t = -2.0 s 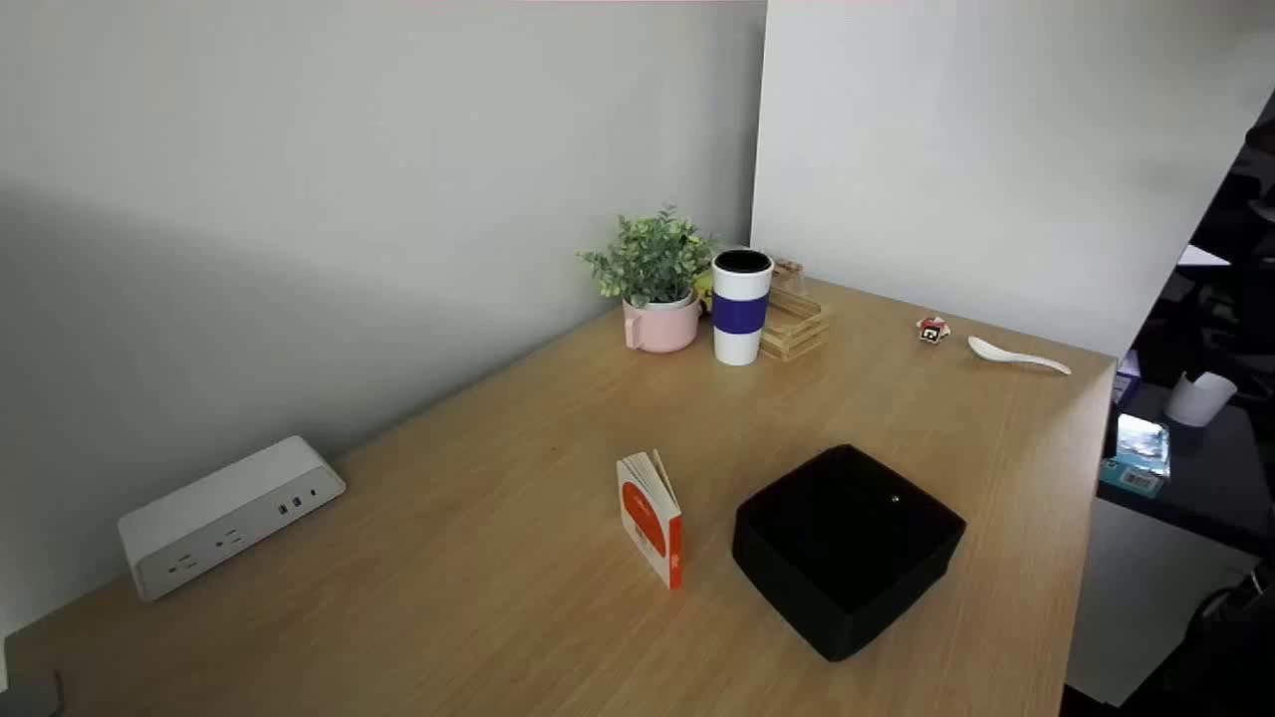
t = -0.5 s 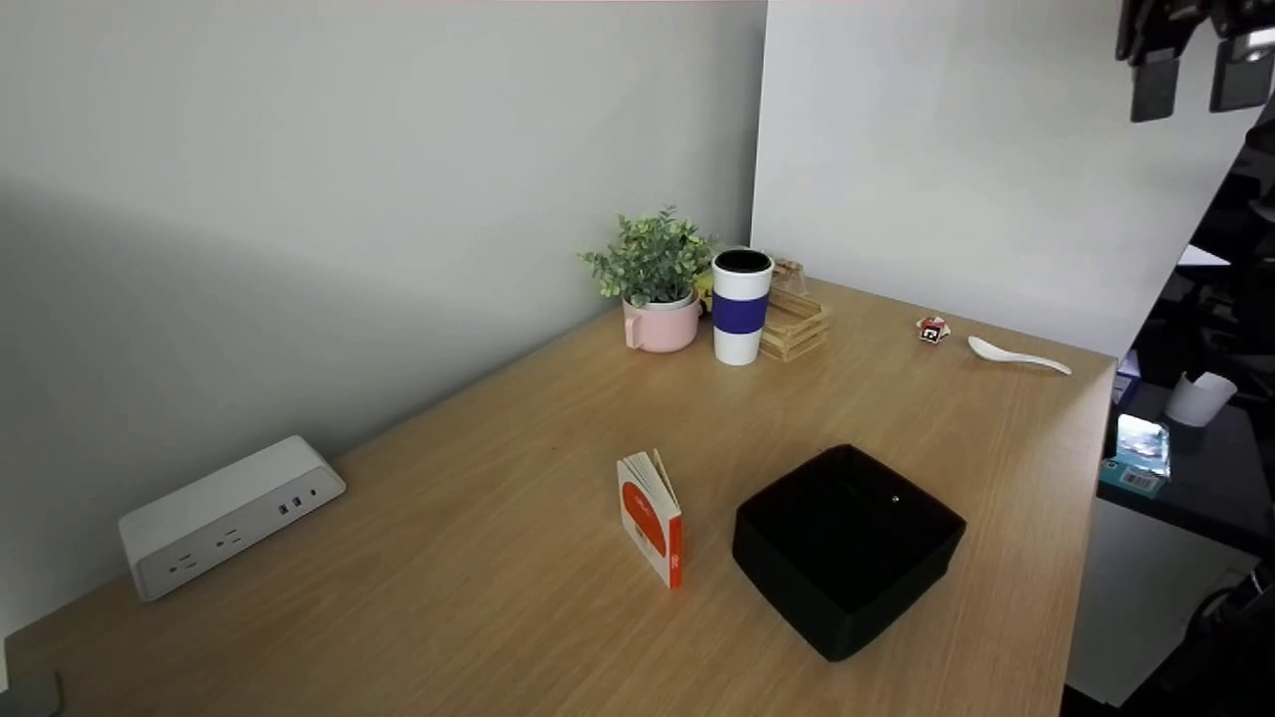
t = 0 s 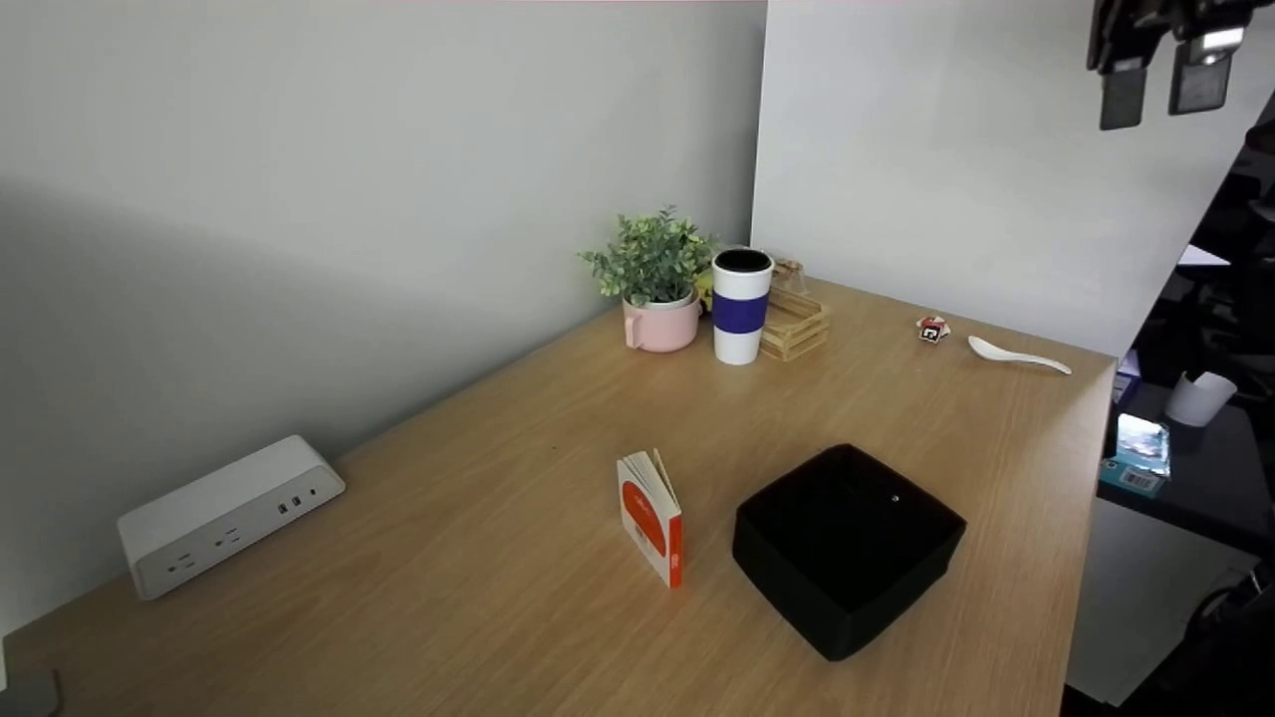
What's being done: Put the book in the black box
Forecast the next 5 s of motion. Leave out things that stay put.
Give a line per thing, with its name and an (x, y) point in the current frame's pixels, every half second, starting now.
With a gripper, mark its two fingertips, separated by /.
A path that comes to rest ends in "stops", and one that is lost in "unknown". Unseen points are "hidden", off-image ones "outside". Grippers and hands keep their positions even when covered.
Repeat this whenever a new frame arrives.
gripper: (1115, 128)/(1184, 113) (1006, 140)/(1014, 86) (925, 176)/(900, 116) (896, 159)/(830, 113) (906, 181)/(811, 167) (909, 202)/(810, 195) (894, 221)/(806, 228) (844, 259)/(764, 283) (812, 311)/(735, 350) (803, 328)/(728, 374) (783, 346)/(706, 389)

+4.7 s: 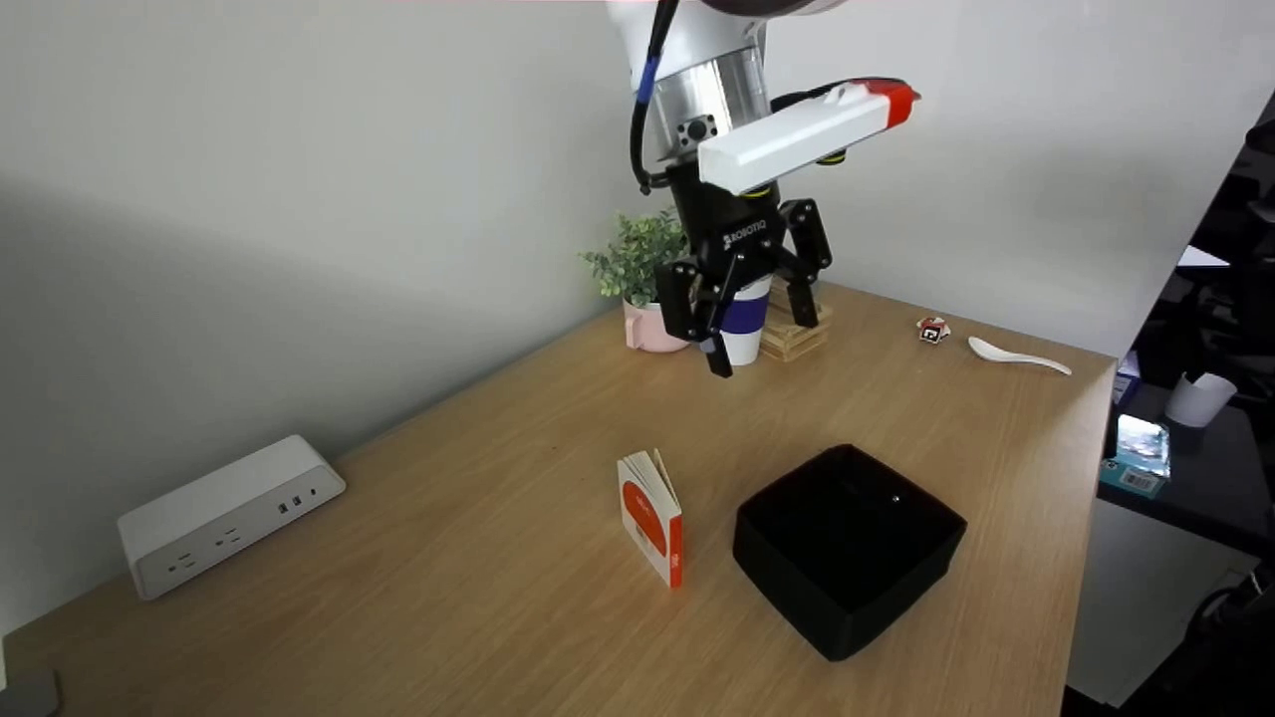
gripper: (801, 328)/(725, 373) (771, 363)/(695, 404) (744, 402)/(667, 442) (732, 445)/(657, 489) (734, 458)/(661, 505) (731, 456)/(657, 501) (720, 445)/(643, 487) (686, 451)/(604, 482) (684, 474)/(603, 502) (682, 485)/(615, 508) (665, 504)/(641, 513)

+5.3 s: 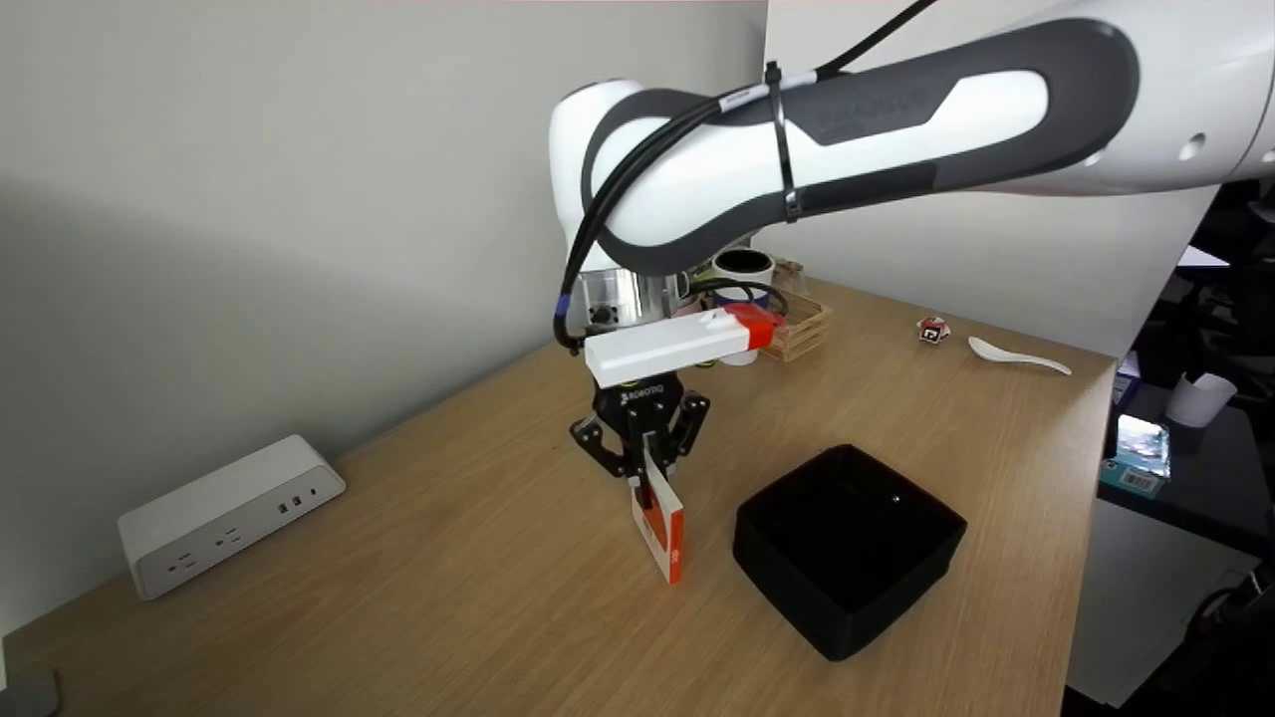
small red and white book: (655, 514) (658, 459) (723, 449) (796, 471) (813, 484) (799, 492) (781, 500) (771, 506) (767, 525) stops
gripper: (660, 502)/(648, 506) (658, 439)/(645, 443) (723, 424)/(709, 431) (788, 449)/(775, 457) (818, 463)/(806, 472) (788, 469)/(778, 478) (783, 477)/(772, 486) (769, 483)/(760, 492) (763, 506)/(754, 514) (766, 502)/(737, 528) (772, 472)/(710, 525)

